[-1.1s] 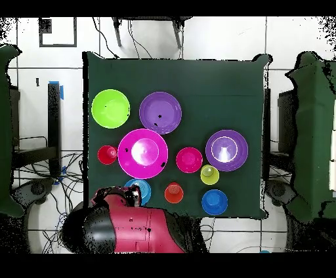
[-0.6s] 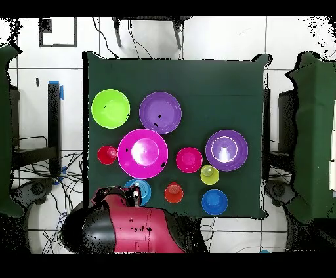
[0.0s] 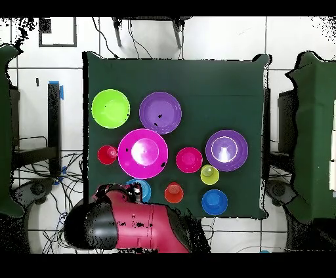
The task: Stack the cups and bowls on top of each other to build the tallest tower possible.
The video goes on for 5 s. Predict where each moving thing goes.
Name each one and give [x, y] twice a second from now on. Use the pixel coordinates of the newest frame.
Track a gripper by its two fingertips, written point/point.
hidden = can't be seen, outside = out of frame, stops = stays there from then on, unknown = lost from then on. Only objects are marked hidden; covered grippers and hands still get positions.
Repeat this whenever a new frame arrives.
gripper: [122, 184]/[135, 184] [124, 165]/[136, 165] [127, 148]/[139, 148] [129, 137]/[141, 137] [130, 132]/[142, 131] [132, 136]/[143, 136] [135, 139]/[146, 138] [140, 139]/[151, 139] [148, 133]/[159, 132] [163, 123]/[174, 123] [171, 119]/[182, 119]

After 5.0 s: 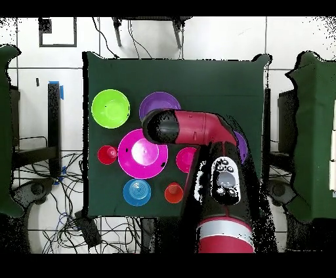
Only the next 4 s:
gripper: [171, 118]/[182, 118] [164, 115]/[175, 116] [156, 121]/[166, 121] [152, 122]/[163, 122] [154, 123]/[165, 122] [157, 125]/[168, 124] [158, 127]/[168, 126] [159, 121]/[170, 119] [166, 106]/[176, 104]

